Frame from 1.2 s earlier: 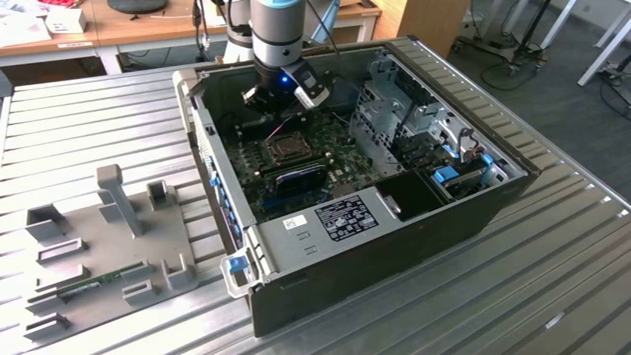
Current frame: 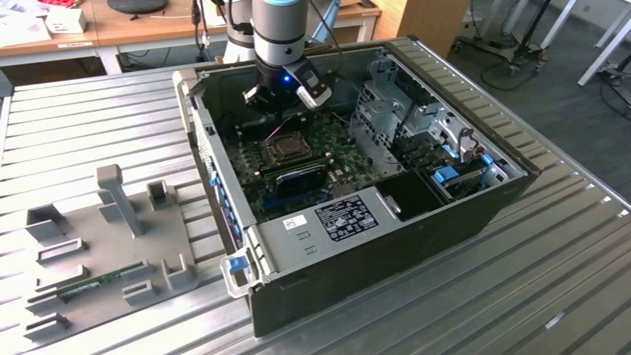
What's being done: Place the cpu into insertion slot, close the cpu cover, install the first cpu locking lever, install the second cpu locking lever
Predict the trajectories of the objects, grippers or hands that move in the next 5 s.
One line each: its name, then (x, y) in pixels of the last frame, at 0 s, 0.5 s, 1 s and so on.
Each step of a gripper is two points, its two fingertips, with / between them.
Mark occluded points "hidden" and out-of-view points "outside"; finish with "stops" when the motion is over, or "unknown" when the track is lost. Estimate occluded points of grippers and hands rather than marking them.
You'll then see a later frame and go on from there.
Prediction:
black robot gripper: (281, 116)/(286, 115) (282, 117)/(287, 116) (283, 118)/(288, 117) (283, 118)/(288, 117) (283, 119)/(288, 118) (284, 120)/(289, 119) (286, 122)/(291, 121) (287, 124)/(292, 123) (287, 126)/(292, 125) stops

